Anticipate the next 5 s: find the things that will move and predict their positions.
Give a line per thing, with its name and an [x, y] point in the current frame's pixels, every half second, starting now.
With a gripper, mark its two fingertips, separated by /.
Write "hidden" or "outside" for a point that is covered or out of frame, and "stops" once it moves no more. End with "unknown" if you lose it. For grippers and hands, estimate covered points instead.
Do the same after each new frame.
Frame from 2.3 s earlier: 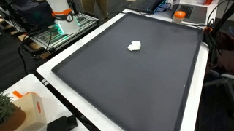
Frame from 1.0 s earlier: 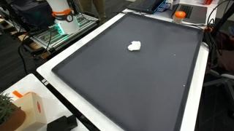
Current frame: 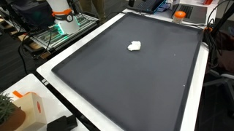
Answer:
gripper: [131, 6]/[143, 2] [133, 16]/[144, 13] [141, 23]/[149, 20] [140, 29]/[147, 26] [143, 31]/[151, 26] [143, 40]/[151, 33] [143, 45]/[151, 39] [144, 42]/[152, 37] [150, 44]/[158, 38] [151, 42]/[159, 36] [144, 39]/[152, 33]

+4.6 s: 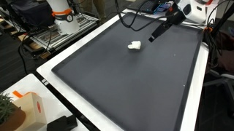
gripper: [150, 41]/[158, 35] [143, 38]/[151, 33] [137, 37]/[146, 31] [137, 38]/[145, 33] [131, 40]/[141, 34] [127, 35]/[136, 29] [125, 36]/[134, 30] [121, 38]/[130, 32] [122, 41]/[132, 34] [127, 40]/[136, 31] [128, 40]/[137, 30]

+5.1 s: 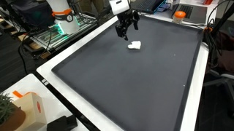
gripper: [127, 40]/[136, 30] [128, 40]/[137, 30] [131, 40]/[140, 30] [133, 37]/[140, 27] [139, 33]/[146, 23] [138, 34]/[144, 25] [138, 36]/[143, 27] [140, 36]/[145, 27] [137, 41]/[142, 31] [130, 47]/[134, 37] [131, 47]/[135, 37]

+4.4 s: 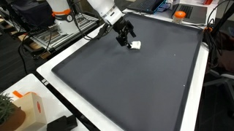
gripper: [131, 47]/[134, 37] [131, 47]/[135, 37] [127, 44]/[130, 34] [127, 40]/[129, 29] [125, 41]/[128, 32] [121, 33]/[125, 24] [123, 25]/[128, 16] [125, 29]/[135, 22] [125, 31]/[135, 29] [131, 33]/[140, 31] [134, 42]/[143, 40]

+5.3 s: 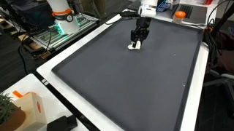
white crumpled cloth: [135, 45] [135, 45] [135, 44] [136, 43] [134, 43] [133, 40] [133, 41] [133, 43] [133, 42] [133, 44] [131, 43]
gripper: [134, 47]/[140, 46] [135, 47]/[137, 47] [136, 45]/[137, 45] [137, 44]/[139, 43] [135, 44]/[143, 40] [135, 40]/[144, 33] [135, 42]/[144, 35] [134, 47]/[143, 41] [135, 41]/[143, 36] [135, 42]/[144, 35] [133, 48]/[143, 42]

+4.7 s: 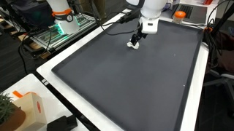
white crumpled cloth: [133, 45] [131, 41] [128, 38] [127, 37] [129, 39] [131, 40] [135, 36] [136, 39] [135, 46] [137, 49] [140, 49]
gripper: [134, 45]/[143, 38] [132, 51]/[142, 45] [129, 45]/[137, 42] [127, 36]/[134, 35] [127, 41]/[134, 37] [130, 43]/[137, 38] [135, 36]/[142, 32] [134, 40]/[141, 35] [137, 47]/[144, 39] [133, 52]/[139, 46] [133, 35]/[139, 32]

